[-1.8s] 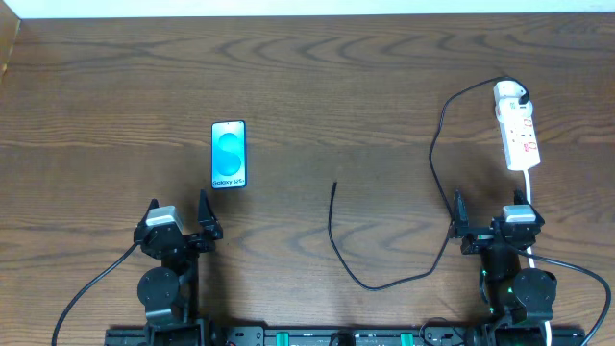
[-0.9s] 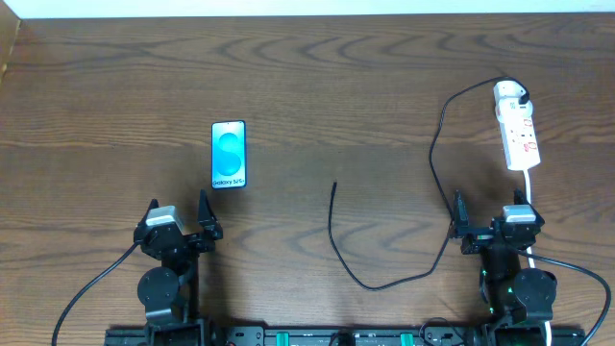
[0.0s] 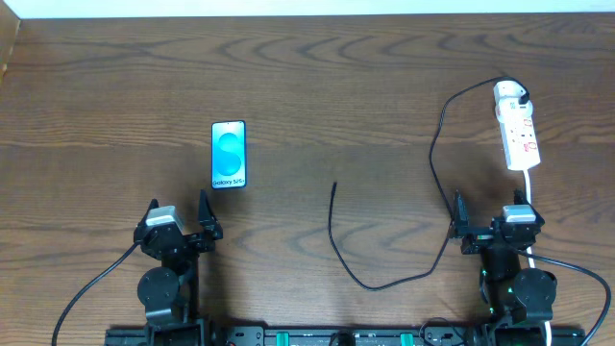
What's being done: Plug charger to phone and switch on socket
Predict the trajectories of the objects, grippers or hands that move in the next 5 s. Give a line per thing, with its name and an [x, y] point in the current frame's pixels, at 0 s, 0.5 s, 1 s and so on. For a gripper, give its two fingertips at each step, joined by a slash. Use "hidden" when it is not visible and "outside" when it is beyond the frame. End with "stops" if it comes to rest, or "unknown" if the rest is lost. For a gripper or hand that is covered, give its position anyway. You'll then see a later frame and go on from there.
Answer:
robot's left gripper: [160, 201]/[203, 193] [160, 201]/[203, 193] [160, 201]/[203, 193] [160, 201]/[203, 193] [160, 201]/[203, 193] [160, 201]/[203, 193] [159, 200]/[204, 193] [146, 158]/[194, 151] [145, 128]/[193, 119] [158, 131]/[202, 124] [163, 131]/[211, 124]

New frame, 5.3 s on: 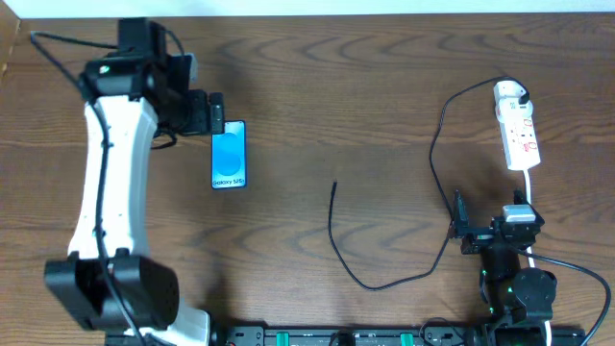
robot's left gripper: [174, 129]/[222, 124] [191, 146]/[235, 140] [196, 143]/[238, 136] [199, 152]/[240, 145] [209, 146]/[250, 142] [208, 151]/[249, 146] [208, 152]/[248, 147] [209, 158]/[249, 152] stops

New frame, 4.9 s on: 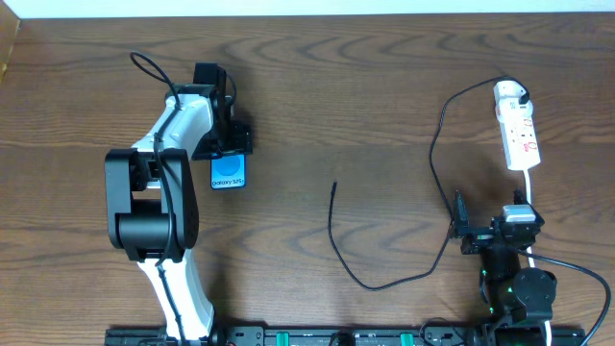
blue-screen smartphone: [228, 154] [228, 154] [228, 154] [228, 154] [237, 149] [247, 145] [262, 140] [286, 133] [305, 126] stops
robot's left gripper: [212, 156]/[245, 152] [213, 156]/[243, 152] [214, 156]/[243, 152] [214, 156]/[243, 152] [214, 156]/[243, 153] [209, 146]/[239, 142] [252, 143]/[277, 131] [291, 141]/[301, 111] [303, 135]/[305, 99] stops

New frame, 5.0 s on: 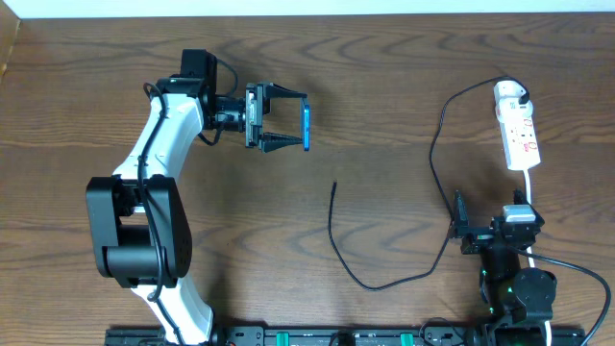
robot's right gripper: [458, 193]/[512, 190] [458, 193]/[512, 190] [458, 193]/[512, 190] [458, 193]/[512, 190] [458, 193]/[512, 190] [458, 193]/[512, 190] [458, 193]/[512, 190] [458, 192]/[513, 189] [453, 189]/[509, 180] [449, 191]/[503, 181] [444, 161]/[497, 149]

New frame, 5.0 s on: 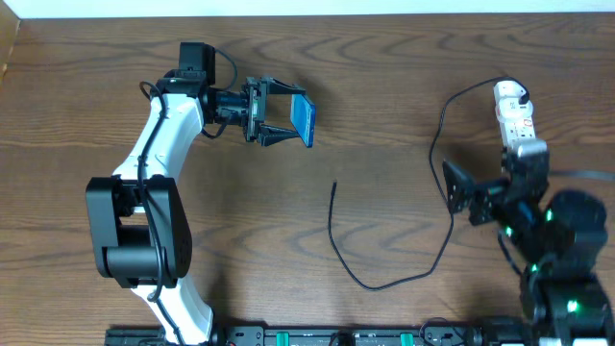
blue-screen smartphone: [303, 119] [301, 114] [319, 115] [348, 117] [369, 121] [378, 123] [381, 124] stops
robot's left gripper: [300, 129]/[303, 94] [297, 124]/[301, 90] [316, 128]/[322, 94] [345, 128]/[354, 94] [366, 132]/[376, 98] [374, 138]/[385, 104] stops
robot's right gripper: [444, 161]/[497, 149] [417, 132]/[459, 121] [385, 131]/[422, 118] [384, 134]/[420, 128] [360, 147]/[395, 141] [366, 135]/[402, 130] [361, 136]/[394, 130] [368, 135]/[390, 132] [372, 136]/[389, 133] [377, 137]/[394, 136] [382, 136]/[392, 135]

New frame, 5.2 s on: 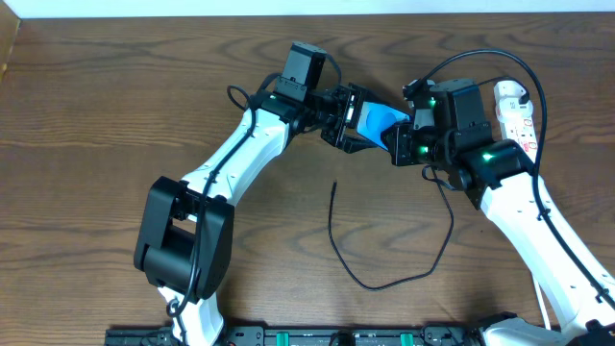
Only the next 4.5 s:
blue-screen smartphone: [382, 126] [381, 125] [403, 118] [420, 112] [400, 102] [395, 105] stops
robot's left gripper: [377, 140]/[387, 106] [377, 142]/[388, 99] [374, 139]/[386, 94] [373, 120]/[384, 76] [363, 110]/[370, 66] [376, 115]/[381, 71] [379, 111]/[383, 78] [380, 104]/[383, 86] [382, 97]/[382, 95] [381, 97]/[381, 95]
robot's right gripper: [383, 136]/[389, 136] [387, 136]/[387, 136] [417, 124]/[417, 124] [424, 116]/[424, 116] [408, 107]/[408, 107] [396, 109]/[396, 109] [393, 110]/[393, 110] [393, 110]/[393, 110] [394, 108]/[394, 108] [392, 86]/[390, 127]

